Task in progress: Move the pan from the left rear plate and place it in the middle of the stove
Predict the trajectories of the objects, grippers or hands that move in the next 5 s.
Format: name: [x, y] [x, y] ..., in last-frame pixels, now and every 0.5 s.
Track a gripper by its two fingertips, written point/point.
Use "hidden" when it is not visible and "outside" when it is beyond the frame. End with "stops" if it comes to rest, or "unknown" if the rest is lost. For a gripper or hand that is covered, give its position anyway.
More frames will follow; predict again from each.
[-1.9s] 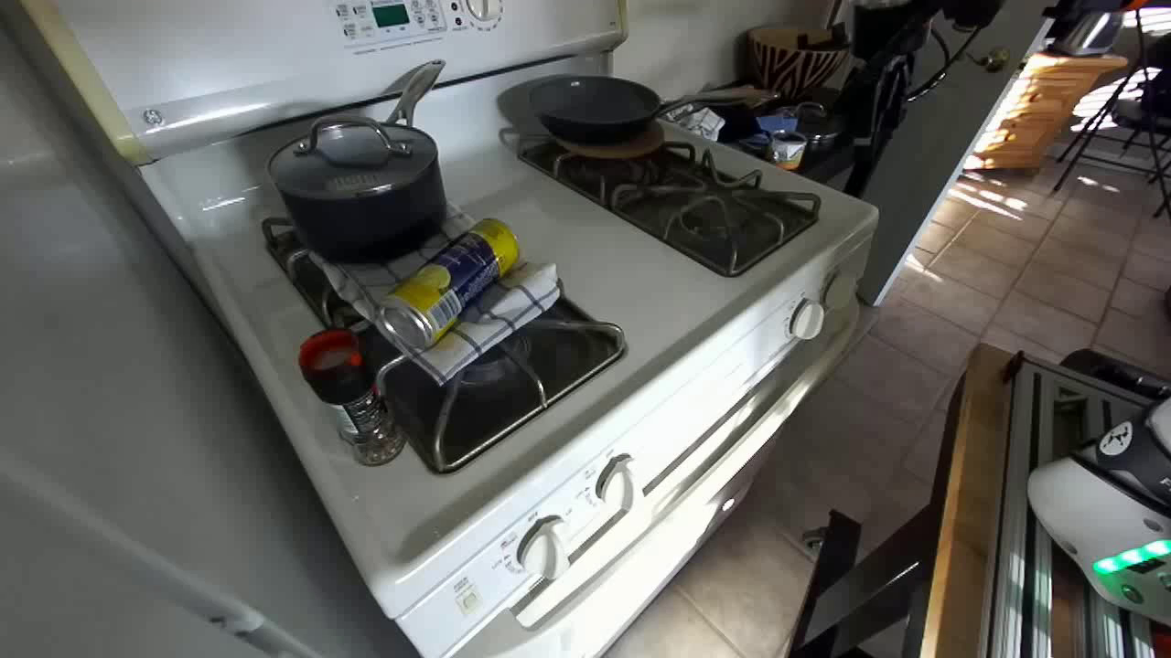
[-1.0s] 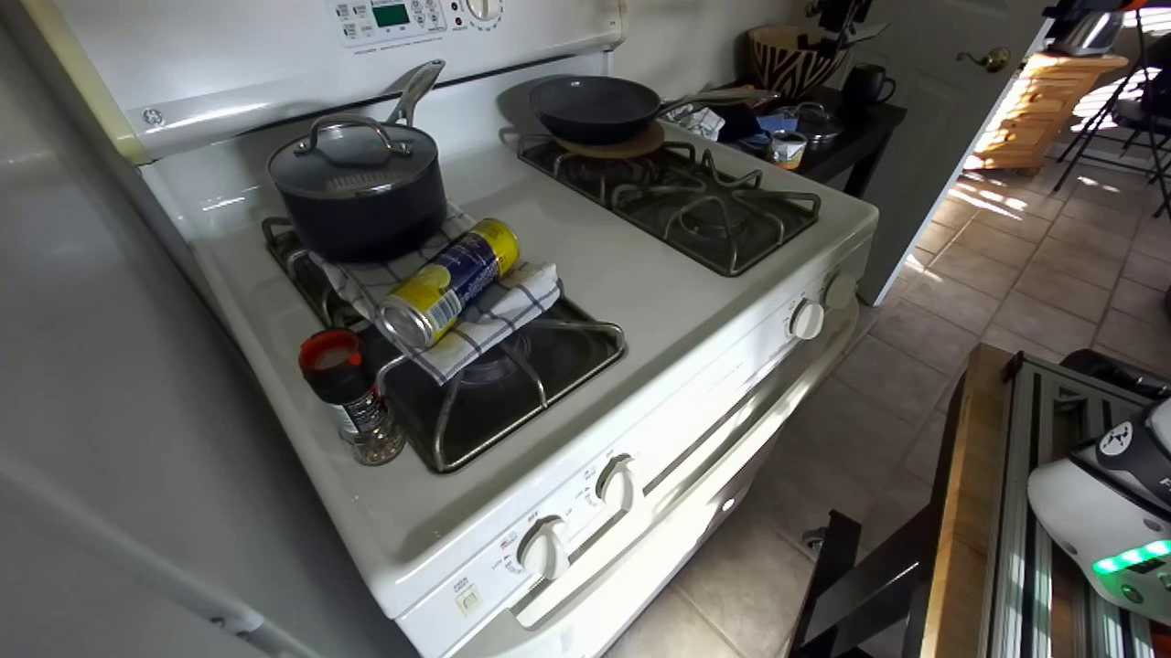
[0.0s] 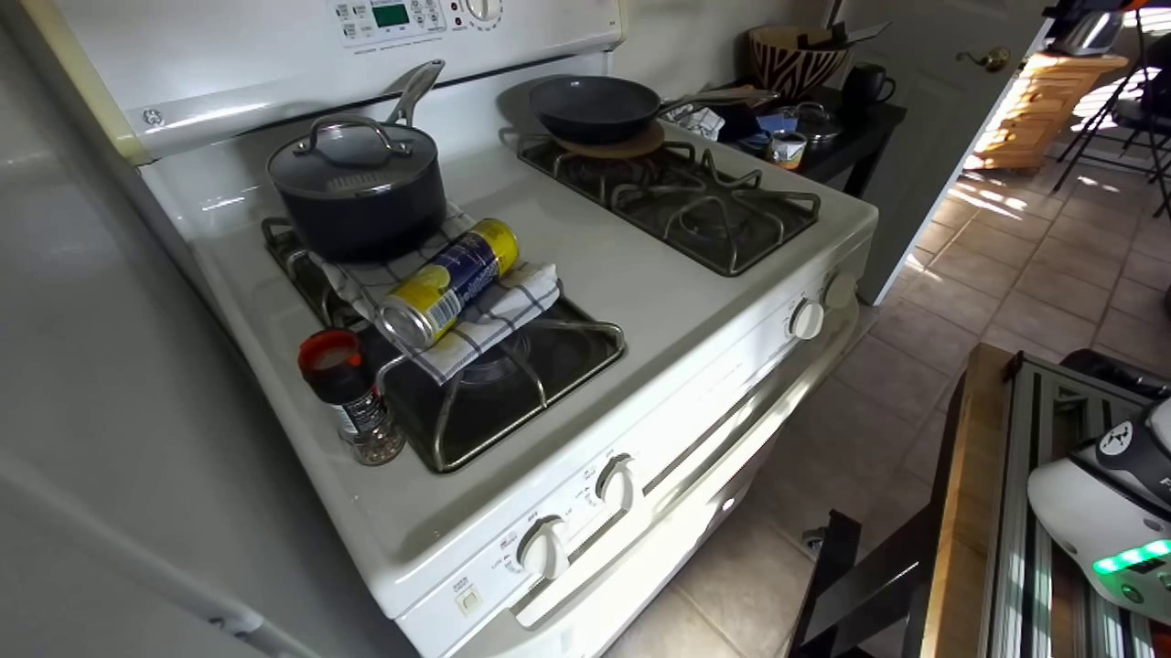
dark gray frying pan: [602, 108] [602, 108] [602, 108] [602, 108] [602, 108] [602, 108] [602, 108] [599, 108] [587, 106] [570, 104] [552, 109]
gripper: outside [715, 27]/[718, 58] [700, 65]/[707, 87] [706, 76]/[706, 99] [686, 92]/[684, 115] [685, 107]/[681, 127] [679, 113]/[677, 121] [676, 124]/[676, 125] [666, 125]/[666, 126] [650, 111]/[650, 112] [638, 98]/[638, 99]

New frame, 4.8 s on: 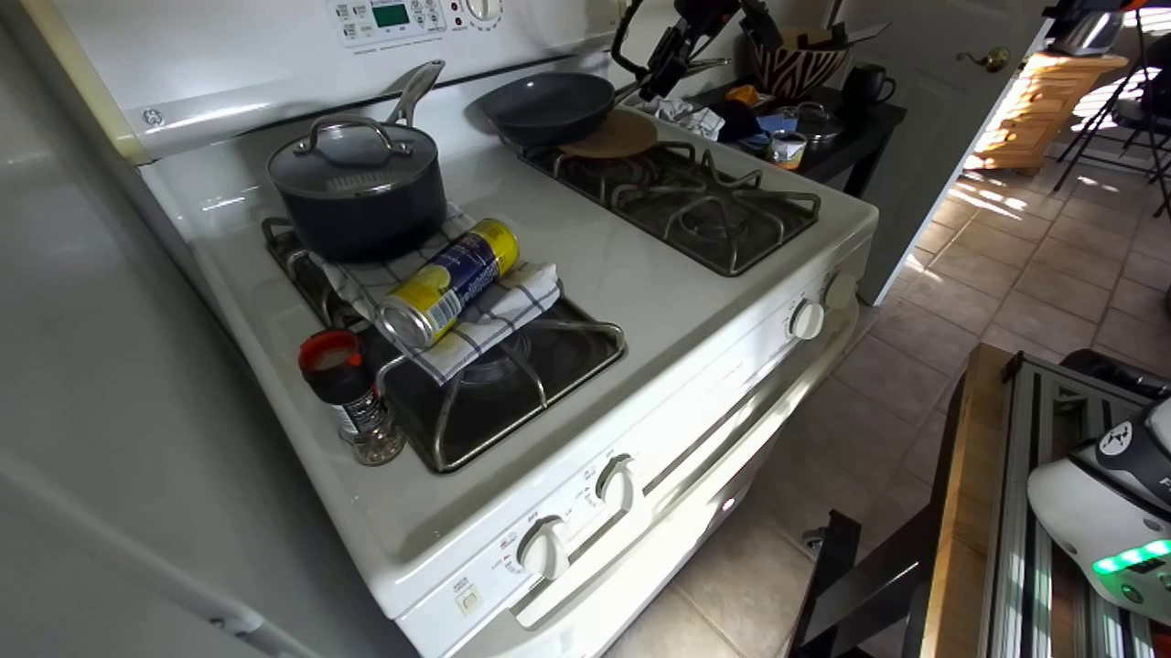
dark gray frying pan: [554, 106] [548, 113] [568, 118] [590, 122] [612, 132] [636, 175] [648, 213] [647, 237] [649, 252] stops
gripper: [642, 102]/[642, 104] [637, 105]/[637, 107] [658, 109]/[659, 110] [694, 90]/[696, 91] [710, 104]/[712, 105] [728, 140]/[731, 141] [727, 166]/[730, 167] [721, 187]/[725, 188] [722, 203]/[726, 204] stops

